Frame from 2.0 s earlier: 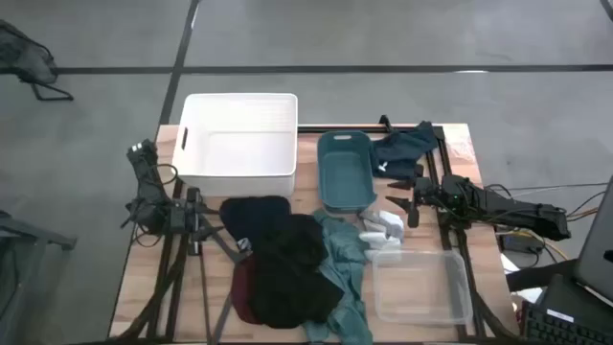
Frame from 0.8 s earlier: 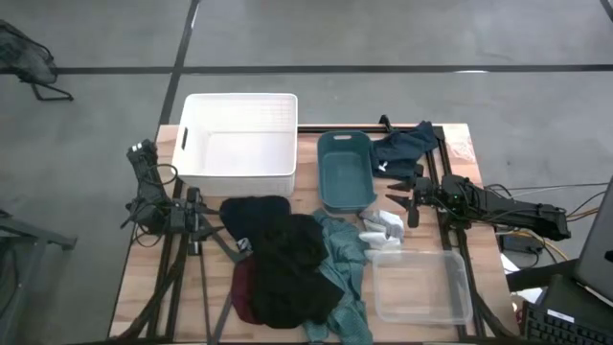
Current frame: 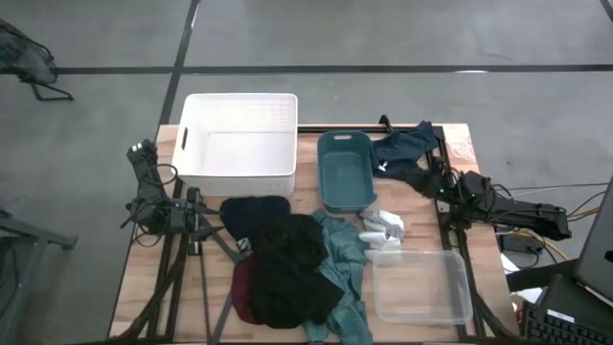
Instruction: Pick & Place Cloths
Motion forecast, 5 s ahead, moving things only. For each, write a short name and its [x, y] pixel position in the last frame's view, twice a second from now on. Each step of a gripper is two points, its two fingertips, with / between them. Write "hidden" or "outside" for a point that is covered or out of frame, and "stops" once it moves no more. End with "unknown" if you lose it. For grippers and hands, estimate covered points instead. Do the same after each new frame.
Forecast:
navy blue cloth: [401, 151] [401, 151] [401, 151] [401, 151] [401, 151] [401, 151] [401, 154] [403, 150] [382, 139] [358, 133] [353, 153]
robot's left gripper: [225, 214]/[225, 227] [225, 214]/[225, 227] [225, 214]/[225, 227] [225, 214]/[225, 227] [225, 214]/[225, 227] [225, 215]/[225, 227] [225, 215]/[225, 227] [225, 215]/[225, 227] [225, 215]/[225, 227] [225, 215]/[225, 227] [222, 234]/[218, 247]
robot's right gripper: [396, 167]/[396, 167] [403, 148]/[403, 149] [397, 148]/[405, 150] [400, 146]/[412, 148] [400, 157]/[412, 155] [400, 163]/[411, 160] [405, 164]/[405, 164] [407, 134]/[407, 134] [393, 96]/[393, 96] [374, 108]/[374, 108] [343, 141]/[343, 141]

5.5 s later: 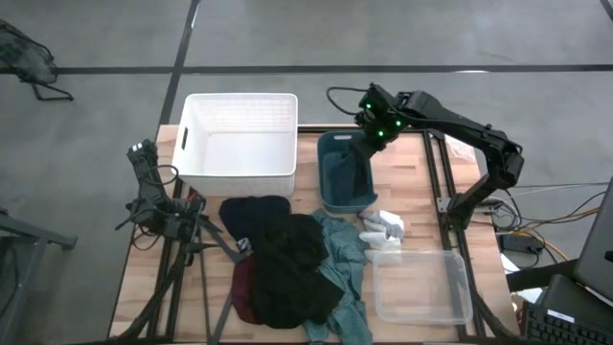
gray patterned sock: [376, 223] [376, 223] [376, 223] [376, 223] [376, 223] [376, 223] [376, 223] [377, 223] [385, 220] [406, 218] [407, 247]
robot's left gripper: [222, 234]/[219, 247] [224, 209]/[225, 221] [223, 201]/[226, 213] stops
robot's right gripper: [358, 156]/[358, 156] [350, 169]/[350, 169] [347, 176]/[348, 176] [350, 171]/[355, 166] [385, 203]/[389, 194] [386, 222]/[390, 216] [381, 227]/[386, 221] [380, 230]/[381, 230] [385, 216]/[385, 216] [417, 215]/[417, 215] [431, 249]/[431, 249]

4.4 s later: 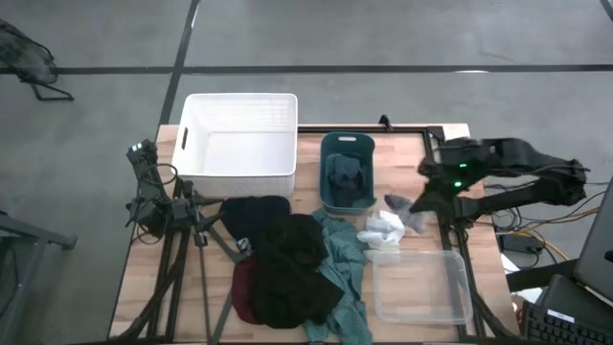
gray patterned sock: [406, 213] [407, 241] [407, 270] [408, 298] [410, 303] stops
white sock with blue stripes: [381, 243] [381, 243] [381, 243] [381, 243] [381, 243] [381, 243] [386, 241] [391, 238] [396, 234] [411, 252] [418, 271]
robot's right gripper: [410, 211]/[410, 211] [430, 240]/[430, 240] [419, 284]/[419, 284] [413, 292]/[413, 287] [403, 259]/[404, 250] [389, 240]/[390, 233] [390, 243]/[391, 239] [387, 232]/[387, 231] [408, 233]/[408, 233] [436, 249]/[436, 249] [436, 276]/[436, 276]

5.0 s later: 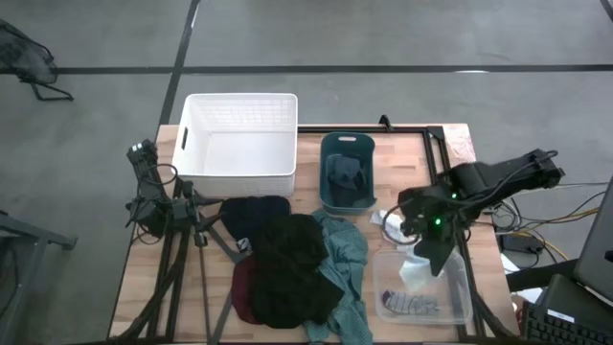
white sock with blue stripes: [418, 271] [416, 284] [413, 288] stops
robot's right gripper: [436, 276]/[436, 276] [436, 295]/[436, 295] [431, 294]/[431, 294] [428, 290]/[432, 285] [420, 281]/[425, 275] [400, 230]/[406, 224] [392, 230]/[400, 223] [393, 228]/[401, 221] [395, 232]/[399, 229] [409, 223]/[409, 223] [419, 224]/[419, 224]

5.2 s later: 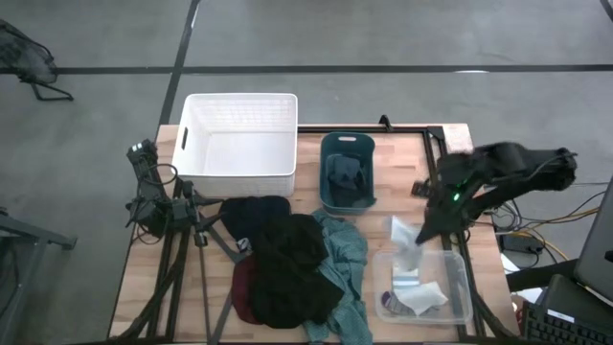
white sock: [405, 243] [420, 288] stops
robot's right gripper: [418, 244]/[418, 244] [438, 285]/[438, 285] [427, 280]/[430, 273] [390, 224]/[391, 222] [360, 167]/[360, 167] [378, 161]/[378, 161] [393, 174]/[393, 174] [402, 183]/[402, 183] [392, 195]/[392, 195] stops

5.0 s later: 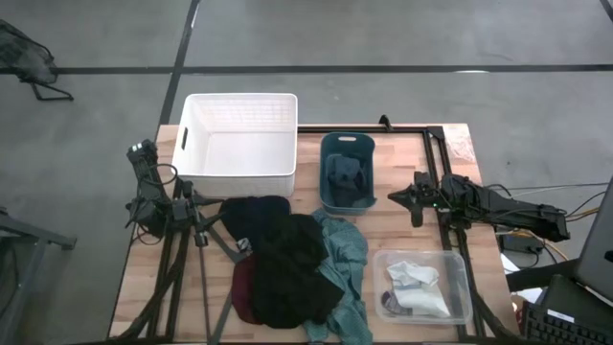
robot's left gripper: [223, 201]/[226, 213] [211, 184]/[209, 193] [121, 146]/[106, 156] [189, 144]/[188, 151] [195, 153]/[197, 159] [214, 160]/[212, 168] [286, 173]/[285, 179] [295, 207]/[297, 216] [284, 247]/[286, 258] [280, 252]/[281, 263] [274, 255]/[275, 262]

